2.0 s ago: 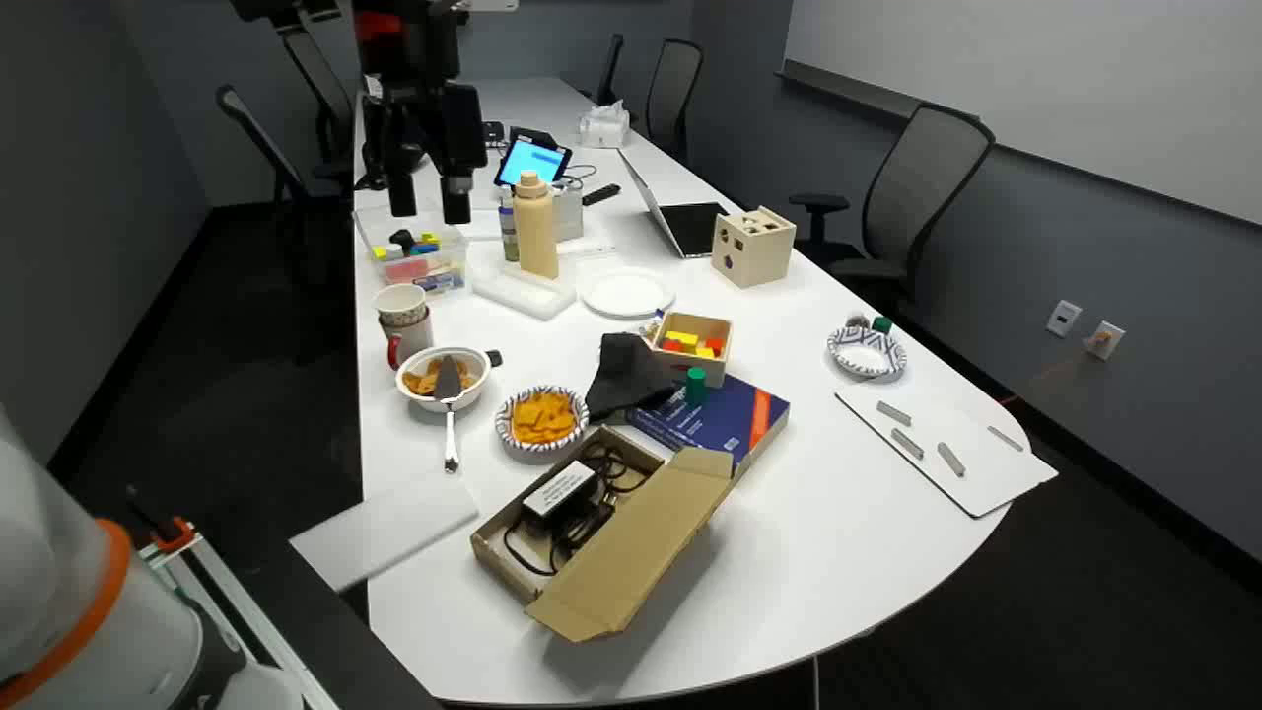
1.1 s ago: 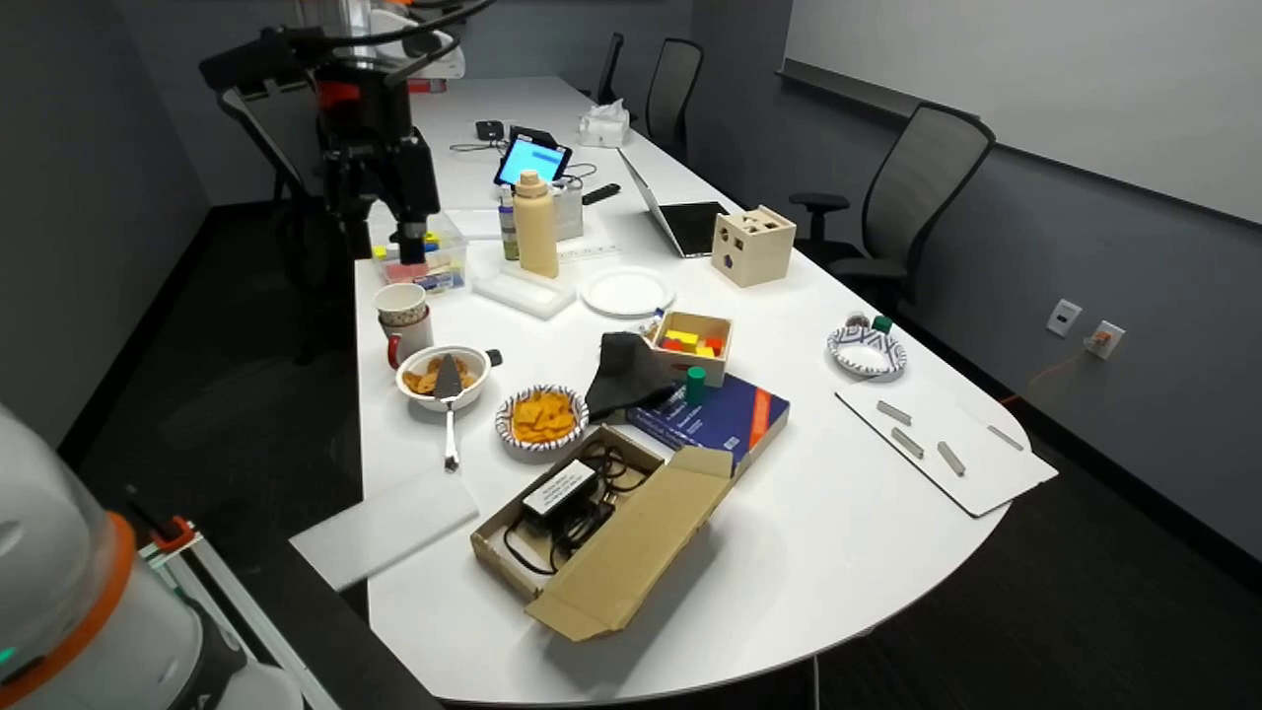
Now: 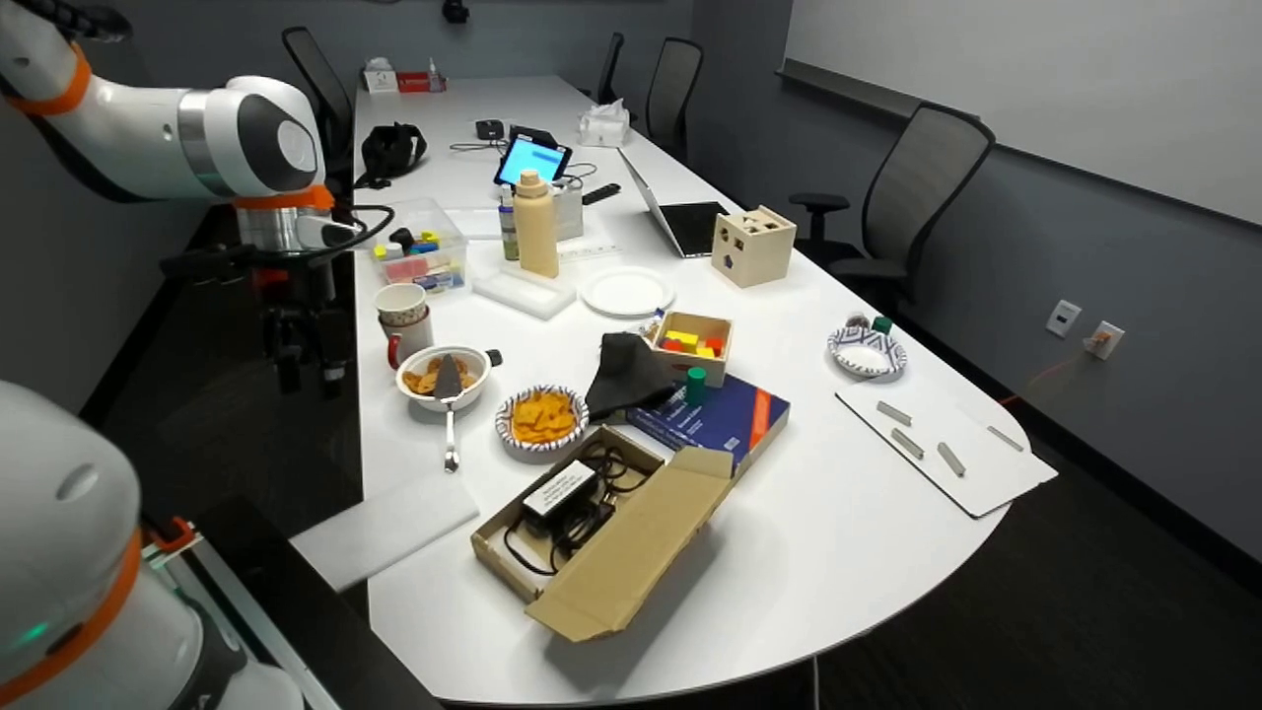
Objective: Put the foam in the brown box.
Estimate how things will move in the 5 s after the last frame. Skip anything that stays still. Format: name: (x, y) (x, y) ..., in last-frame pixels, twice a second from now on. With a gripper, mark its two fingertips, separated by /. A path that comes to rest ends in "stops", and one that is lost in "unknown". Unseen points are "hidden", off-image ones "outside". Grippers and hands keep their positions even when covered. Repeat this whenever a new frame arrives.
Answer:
gripper: (335, 397)/(295, 392) (359, 415)/(317, 412) (355, 446)/(311, 444) (338, 474)/(299, 476) (338, 497)/(309, 501) (348, 510)/(325, 516) (352, 516)/(334, 524) (348, 525)/(339, 530) (344, 530)/(343, 530) (346, 531)/(335, 537) (351, 535)/(333, 548)

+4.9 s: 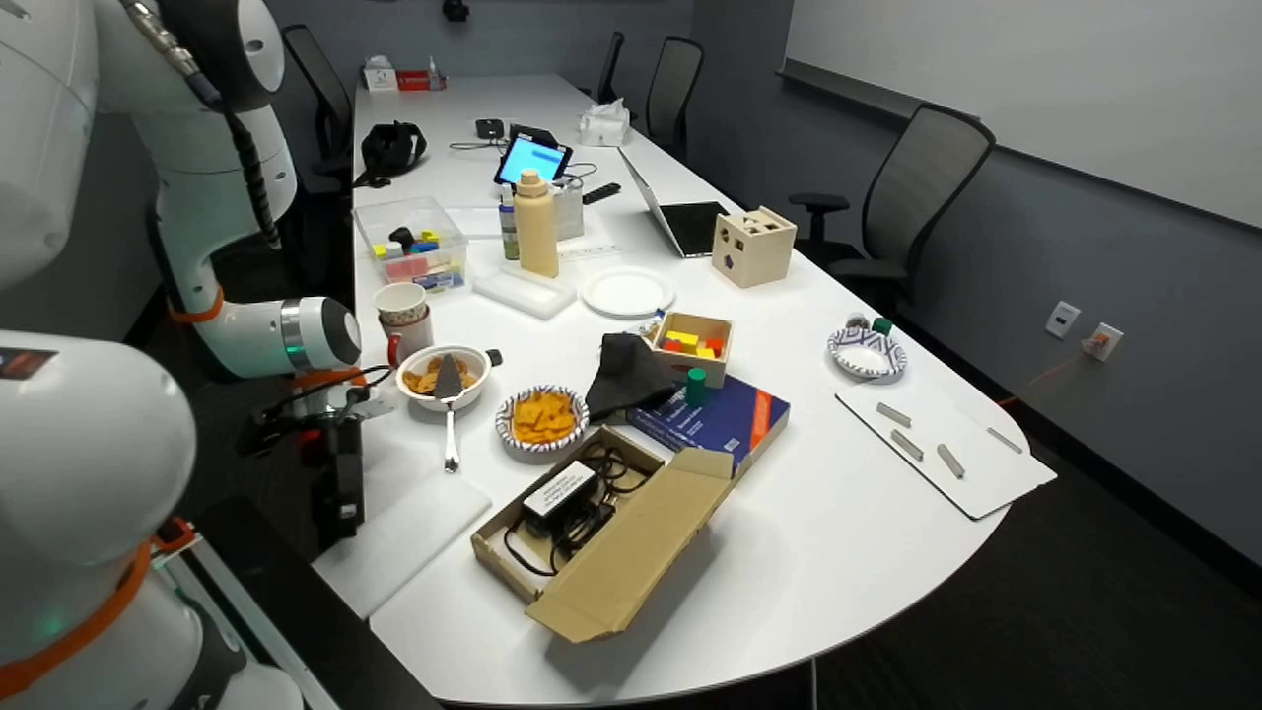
white foam sheet: (402, 536) (402, 537) (404, 538) (385, 508) (365, 478) (348, 445) (363, 411) (442, 407) (519, 450) (555, 481) (570, 480)
gripper: (349, 534)/(331, 546) (353, 541)/(335, 555) (351, 558)/(342, 564) (348, 551)/(345, 553) (330, 493)/(327, 495) (302, 454)/(299, 456) (301, 413)/(299, 416) (403, 402)/(402, 407) (475, 458)/(472, 461) (515, 494)/(513, 496) (527, 491)/(525, 492)

